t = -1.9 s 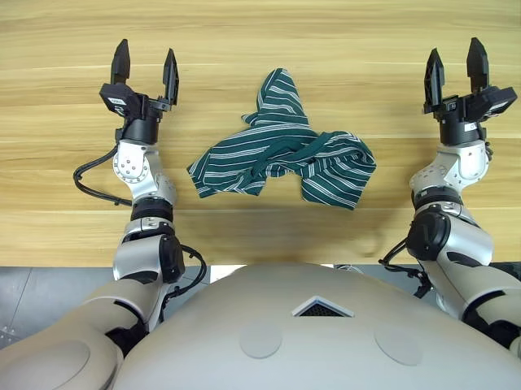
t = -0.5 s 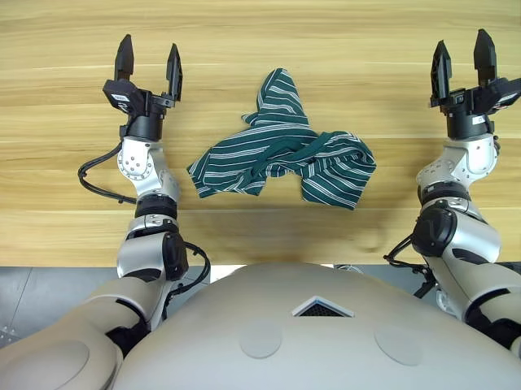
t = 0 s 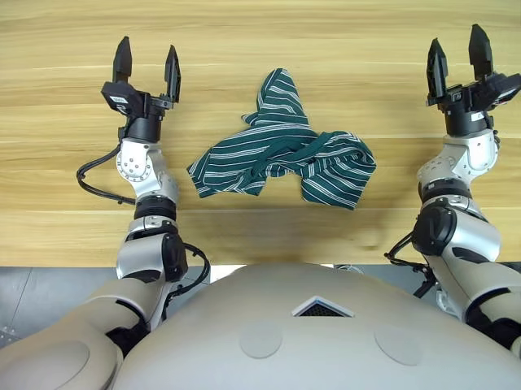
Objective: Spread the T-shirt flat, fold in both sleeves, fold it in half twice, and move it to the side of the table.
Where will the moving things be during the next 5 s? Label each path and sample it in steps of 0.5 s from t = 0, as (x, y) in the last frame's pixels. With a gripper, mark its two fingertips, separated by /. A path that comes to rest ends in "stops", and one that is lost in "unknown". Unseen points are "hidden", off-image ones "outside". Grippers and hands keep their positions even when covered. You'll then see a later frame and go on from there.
left gripper: (127, 36)/(173, 45) (121, 39)/(167, 48) (121, 39)/(167, 48) (124, 40)/(170, 49) (148, 55)/(193, 72) (186, 124)/(218, 157) (195, 155)/(220, 196) (181, 145)/(204, 187) (190, 145)/(210, 187) (194, 141)/(212, 182) (206, 153)/(219, 183)
right gripper: (436, 37)/(475, 24) (367, 160)/(386, 115) (345, 164)/(356, 131) (350, 159)/(353, 144) (355, 153)/(355, 144) (356, 154)/(356, 145) (355, 157)/(355, 148) (355, 158)/(354, 149) (354, 157)/(354, 148) (352, 159)/(352, 150) (351, 159)/(350, 150)

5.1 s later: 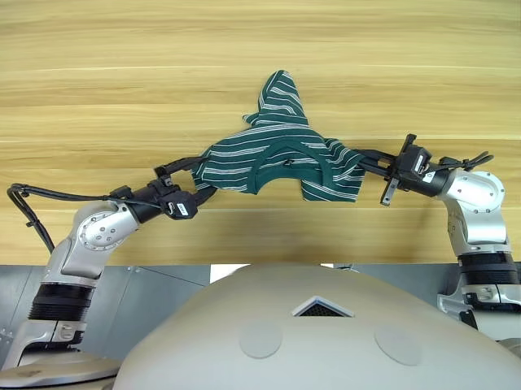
green striped T-shirt: (279, 150) (278, 150) (274, 110) (269, 69) (261, 43) (261, 41) (269, 20) (253, 6) (268, 11) (268, 61) (263, 110)
left gripper: (208, 157)/(221, 184) (204, 157)/(209, 167) (180, 91)/(185, 97) (155, 26)/(162, 28) outside outside outside outside outside outside (216, 190)/(219, 196)
right gripper: (351, 158)/(350, 150) (349, 160)/(349, 151) (362, 93)/(364, 88) (376, 27)/(378, 25) outside outside outside outside outside outside (356, 133)/(355, 125)

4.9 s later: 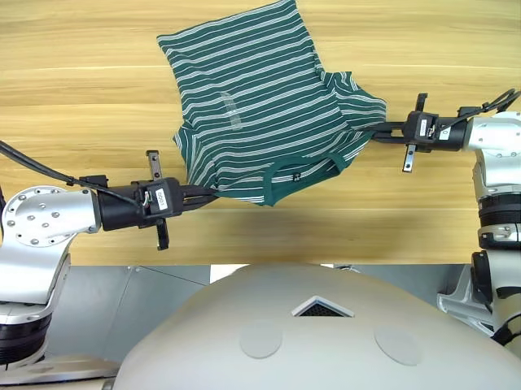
green striped T-shirt: (263, 109) (262, 114) (262, 119) (259, 123) (256, 128) (253, 132) (252, 132) (252, 132) (252, 132) (252, 130) (261, 132)
left gripper: (218, 191)/(220, 196) (205, 188)/(215, 194) (192, 186)/(211, 193) (184, 184)/(206, 192) (179, 184)/(201, 191) (174, 184)/(196, 190) (173, 203)/(192, 202) (176, 210)/(191, 206) (180, 206)/(192, 201) (181, 201)/(192, 194) (182, 196)/(193, 188)
right gripper: (363, 136)/(362, 128) (328, 124)/(327, 116) (294, 113)/(292, 105) (276, 116)/(275, 108) (268, 128)/(268, 122) (261, 141)/(262, 136) (271, 118)/(272, 113) (297, 111)/(299, 106) (331, 121)/(333, 116) (349, 119)/(352, 114) (366, 142)/(369, 137)

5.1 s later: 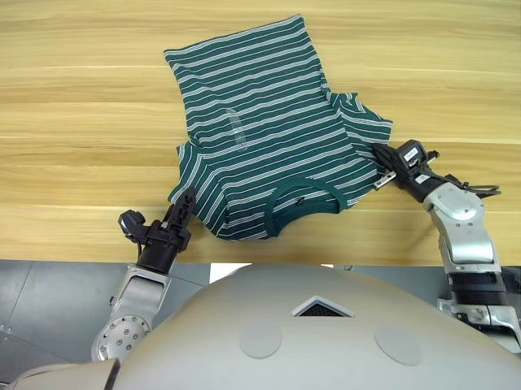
green striped T-shirt: (264, 133) (264, 134) (264, 134) (266, 132) (270, 128) (274, 124) (276, 126) (275, 126) (272, 124) (269, 121) (268, 119)
left gripper: (182, 195)/(193, 187) (180, 196)/(194, 186) (180, 193)/(188, 187) (191, 191)/(198, 187) (209, 189)/(220, 188) (227, 188)/(241, 189) (213, 141)/(238, 152) (224, 122)/(245, 141) (236, 124)/(251, 143) (235, 120)/(250, 140) (235, 118)/(250, 137)
right gripper: (370, 148)/(373, 143) (385, 84)/(388, 80) (332, 108)/(335, 103) (308, 121)/(310, 116) (303, 127)/(306, 122) (298, 132)/(301, 128) (298, 127)/(300, 123) (353, 126)/(356, 122) (379, 127)/(386, 122) (363, 127)/(374, 120) (353, 125)/(366, 117)

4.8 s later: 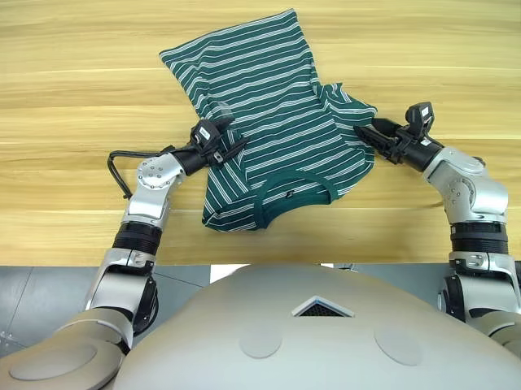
green striped T-shirt: (268, 119) (268, 119) (268, 119) (260, 126) (258, 128) (258, 130) (257, 130) (258, 130) (258, 133) stops
left gripper: (234, 118)/(250, 137) (236, 118)/(251, 138) (237, 119)/(252, 138) (239, 118)/(254, 138) (241, 118)/(256, 138) (230, 115)/(245, 135) (186, 89)/(208, 117) (168, 179)/(177, 208) (185, 173)/(191, 201) (200, 169)/(203, 194) (205, 167)/(205, 191)
right gripper: (353, 127)/(367, 119) (353, 122)/(363, 116) (353, 116)/(359, 113) (332, 155)/(333, 150) (317, 172)/(323, 150) (335, 162)/(346, 126) (353, 142)/(369, 111) (380, 157)/(382, 119) (356, 169)/(349, 139) (336, 180)/(322, 158) (332, 184)/(318, 173)

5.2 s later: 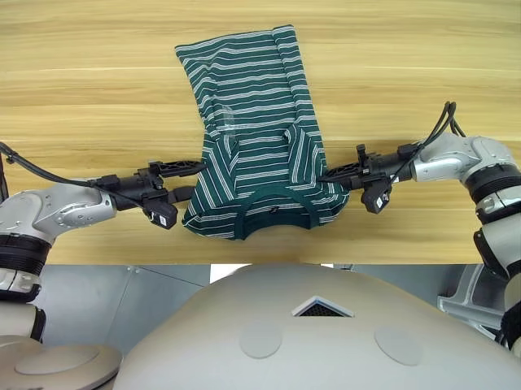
green striped T-shirt: (256, 136) (256, 136) (258, 142) (259, 149) (260, 153) (259, 145) (253, 138) (242, 134) stops
left gripper: (207, 166)/(205, 190) (217, 176)/(213, 190) (201, 170)/(199, 181) (185, 163)/(184, 173) (176, 155)/(176, 163) (193, 142)/(193, 150) (199, 141)/(200, 148) (186, 137)/(189, 147) (165, 110)/(175, 126) (123, 85)/(144, 100) (1, 37)/(31, 46)
right gripper: (330, 185)/(317, 179) (323, 187)/(313, 184) (337, 192)/(328, 187) (350, 197)/(344, 190) (357, 194)/(353, 186) (336, 163)/(333, 155) (321, 141)/(319, 132) (320, 142)/(320, 124) (338, 134)/(340, 100) (322, 213)/(311, 168) (274, 199)/(274, 181)

